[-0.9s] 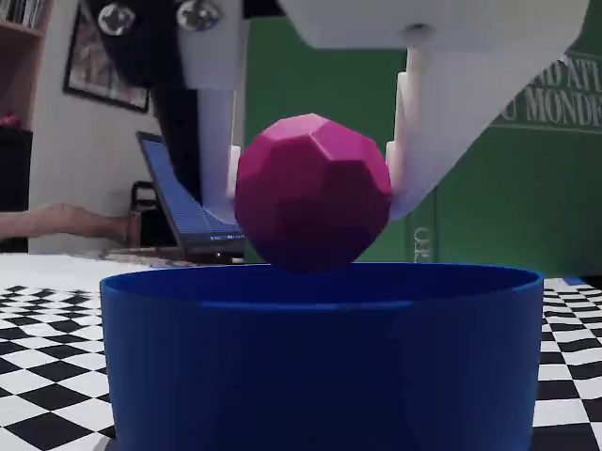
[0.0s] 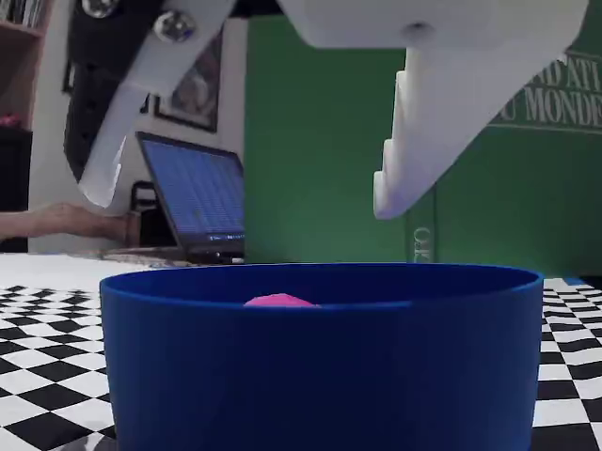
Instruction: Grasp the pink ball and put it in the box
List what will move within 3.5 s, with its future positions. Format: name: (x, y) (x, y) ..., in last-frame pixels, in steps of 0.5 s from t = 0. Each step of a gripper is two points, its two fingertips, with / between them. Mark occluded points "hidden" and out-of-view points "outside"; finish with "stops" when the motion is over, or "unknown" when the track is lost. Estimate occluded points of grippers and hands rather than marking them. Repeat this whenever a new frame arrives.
pink ball: (280, 365) (418, 365) hidden hidden hidden hidden hidden hidden
gripper: (100, 203)/(384, 214) outside outside outside (340, 103)/(340, 124) (341, 143)/(342, 170) (343, 191)/(345, 228) (344, 221)/(346, 262)

